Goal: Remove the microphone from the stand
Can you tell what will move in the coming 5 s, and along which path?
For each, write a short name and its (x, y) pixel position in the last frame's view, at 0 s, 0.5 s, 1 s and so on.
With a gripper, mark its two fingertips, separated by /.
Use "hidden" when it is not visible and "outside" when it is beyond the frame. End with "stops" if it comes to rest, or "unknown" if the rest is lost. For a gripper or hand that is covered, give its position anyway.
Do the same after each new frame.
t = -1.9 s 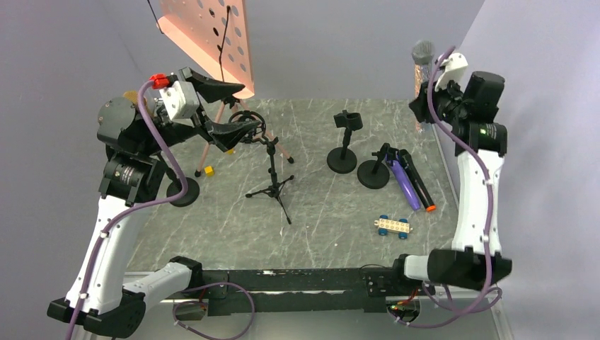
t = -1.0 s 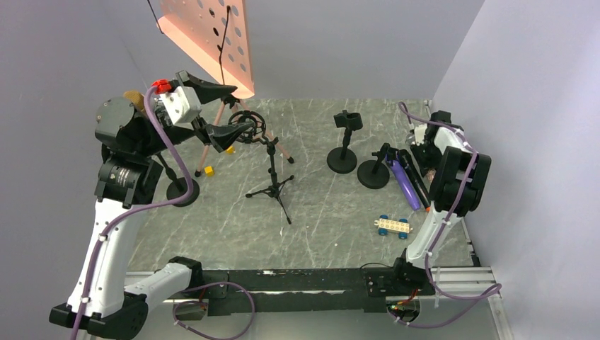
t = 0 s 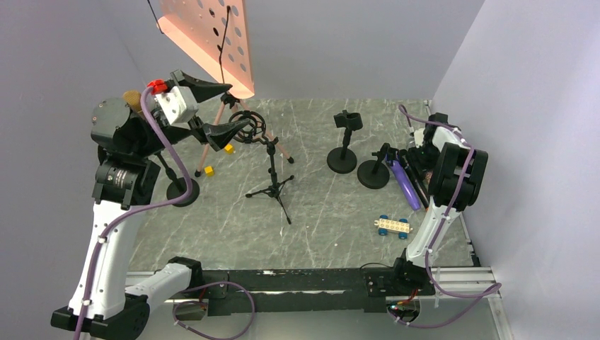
black tripod stand with shock mount: (267, 163) (267, 163) (267, 163) (267, 163) (267, 163) (268, 164) (278, 166) (295, 172) (294, 178) stops
robot's left gripper: (231, 86)/(249, 118) (230, 96)/(247, 128) (226, 124)/(242, 156) (233, 162)/(244, 187) (232, 172)/(245, 194) (222, 170)/(237, 190) (229, 179)/(241, 201) (269, 181)/(272, 203) (291, 173)/(291, 188) (295, 184)/(294, 194) (292, 187)/(292, 190)
robot's right gripper: (422, 179)/(435, 175) (425, 179)/(439, 175) (406, 149)/(426, 144) (304, 147)/(315, 125) (269, 167)/(277, 144) (260, 158)/(267, 150) (287, 157)/(290, 149) (305, 172)/(303, 162) (309, 179)/(305, 169) (306, 178)/(302, 168) (302, 177)/(302, 161)

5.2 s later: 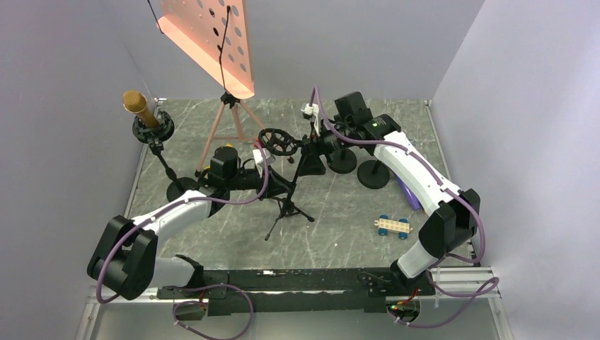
black tripod stand with shock mount: (290, 178) (285, 180) (286, 184) (289, 187) (290, 188) (290, 188) (286, 187) (286, 191) (292, 188) (295, 183) (295, 183)
robot's left gripper: (289, 186)/(290, 189) (286, 186)/(287, 189) (280, 183)/(284, 198) (282, 180)/(285, 194) (285, 190)/(286, 195) (287, 193)/(288, 195) (285, 185)/(285, 185) (283, 189)/(284, 187) (267, 175)/(273, 168) (271, 187)/(276, 205) (288, 172)/(289, 187)
robot's right gripper: (298, 173)/(303, 159) (286, 161)/(288, 157) (290, 166)/(291, 161) (289, 173)/(288, 168) (288, 173)/(287, 168) (288, 172)/(287, 167) (290, 175)/(288, 168) (289, 178)/(287, 171) (293, 174)/(291, 168) stops

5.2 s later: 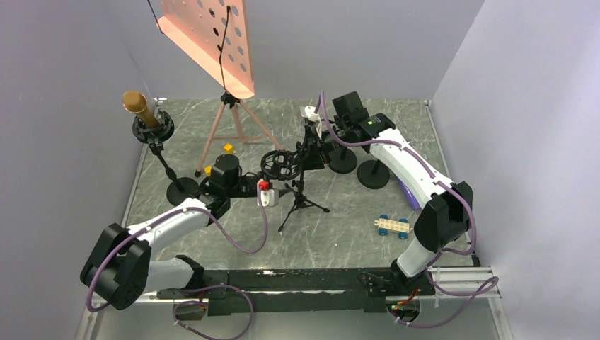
black tripod stand with shock mount: (295, 183) (295, 183) (296, 184) (297, 182) (295, 178) (292, 178) (293, 175) (295, 171) (302, 167) (314, 156) (312, 155)
robot's left gripper: (293, 177)/(292, 189) (297, 182)/(296, 192) (296, 180)/(296, 185) (299, 192)/(299, 198) (292, 195)/(293, 198) (290, 200)/(291, 202) (288, 197)/(289, 198) (286, 190)/(287, 189) (277, 190)/(282, 177) (269, 182)/(276, 172) (265, 182)/(273, 177)
robot's right gripper: (294, 170)/(293, 164) (294, 170)/(293, 164) (294, 169)/(293, 164) (298, 168)/(297, 163) (294, 172)/(294, 172) (290, 181)/(289, 179) (285, 179)/(285, 177) (286, 176)/(286, 174) (290, 179)/(290, 177) (310, 151)/(310, 150) (317, 167)/(325, 149)

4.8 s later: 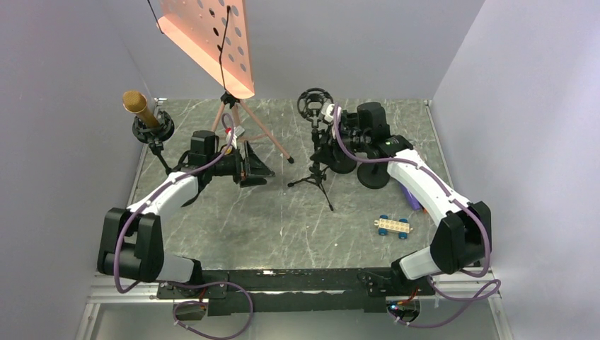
black tripod stand with shock mount: (315, 148) (307, 170) (309, 181) (309, 181) (309, 181) (309, 173) (308, 164) (309, 176) (312, 183) stops
robot's left gripper: (266, 182)/(274, 175) (261, 185)/(271, 183) (252, 187)/(265, 194) (236, 186)/(249, 203) (226, 183)/(241, 194) (221, 183)/(238, 194) (221, 180)/(237, 193) (184, 172)/(214, 192) (136, 157)/(174, 157) (130, 130)/(165, 129) (129, 115)/(157, 115)
robot's right gripper: (311, 157)/(315, 145) (337, 184)/(348, 159) (328, 173)/(338, 145) (307, 149)/(326, 135) (303, 158)/(322, 150) (306, 156)/(310, 155) (313, 138)/(319, 136) (308, 141)/(326, 131) (305, 130)/(320, 115) (308, 130)/(323, 112) (310, 139)/(321, 116)

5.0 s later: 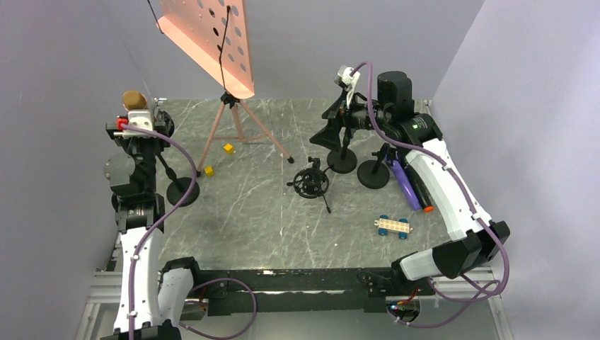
gold microphone: (143, 112) (142, 110) (142, 112) (141, 107) (127, 96) (181, 102) (236, 130) (262, 109) (307, 92) (400, 93) (431, 157)
robot's left gripper: (129, 115)/(157, 115) (133, 113)/(141, 112) (121, 110)/(149, 107) (133, 103)/(146, 102) (114, 82)/(129, 80) (170, 86)/(183, 91) (241, 123)/(244, 130) (268, 99)/(269, 110) (274, 86)/(280, 115) (258, 93)/(266, 126) (253, 100)/(262, 131)
robot's right gripper: (310, 139)/(321, 116) (305, 144)/(315, 122) (304, 147)/(314, 124) (301, 151)/(310, 128) (301, 154)/(310, 131) (308, 144)/(314, 113) (293, 151)/(293, 116) (267, 137)/(268, 110) (270, 120)/(271, 111) (408, 93)/(418, 91) (431, 165)/(440, 163)

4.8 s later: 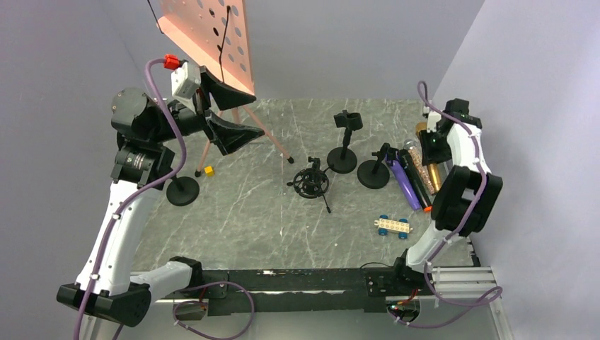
gold microphone: (428, 158) (435, 155) (432, 162) (429, 166) (432, 170) (432, 170) hidden hidden hidden hidden hidden
robot's left gripper: (255, 98)/(263, 129) (250, 102)/(259, 133) (248, 104)/(258, 135) (247, 114)/(257, 146) (234, 146)/(248, 178) (169, 171)/(201, 178) (144, 144)/(178, 141) (116, 112)/(151, 104) (112, 134)/(131, 123) (120, 136)/(136, 128) (131, 129)/(134, 127)
robot's right gripper: (425, 164)/(433, 163) (441, 160)/(449, 158) (432, 171)/(440, 168) (425, 178)/(443, 173) (426, 172)/(446, 168) (387, 148)/(409, 139) (357, 146)/(375, 128) (349, 147)/(366, 131) (349, 153)/(366, 137) stops

